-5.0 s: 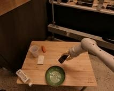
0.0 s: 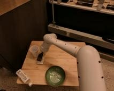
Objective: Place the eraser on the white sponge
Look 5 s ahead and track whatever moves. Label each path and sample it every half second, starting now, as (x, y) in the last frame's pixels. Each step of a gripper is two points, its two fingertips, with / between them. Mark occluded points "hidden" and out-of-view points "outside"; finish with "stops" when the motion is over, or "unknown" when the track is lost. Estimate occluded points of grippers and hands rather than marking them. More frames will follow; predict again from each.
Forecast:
robot's right gripper: (40, 56)/(39, 55) (40, 57)/(36, 56) (39, 57)/(38, 56) (40, 57)/(38, 57) (40, 57)/(38, 57) stops

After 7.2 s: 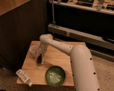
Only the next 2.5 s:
robot's right gripper: (39, 58)/(38, 58) (39, 58)/(38, 58) (41, 58)/(37, 58) (45, 58)/(35, 57) (43, 58)/(36, 58) (40, 58)/(38, 58)

